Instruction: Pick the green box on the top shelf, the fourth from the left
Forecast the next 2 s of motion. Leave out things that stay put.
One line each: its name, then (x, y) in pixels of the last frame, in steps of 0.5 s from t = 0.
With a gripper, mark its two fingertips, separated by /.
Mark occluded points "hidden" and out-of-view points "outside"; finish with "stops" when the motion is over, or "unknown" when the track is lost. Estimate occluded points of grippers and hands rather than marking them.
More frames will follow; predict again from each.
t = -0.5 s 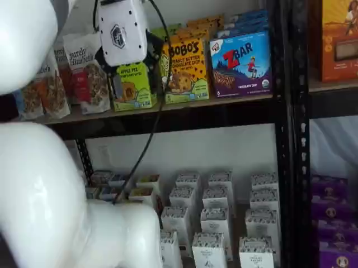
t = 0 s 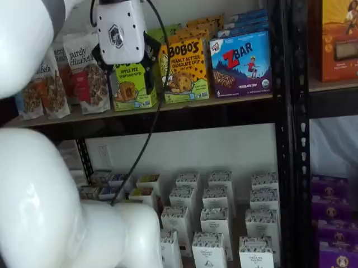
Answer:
white gripper with black fingers: (111, 100)/(149, 94) (109, 93)/(145, 88) (107, 83)/(140, 78) (106, 75)/(138, 70) (105, 69)/(136, 64)

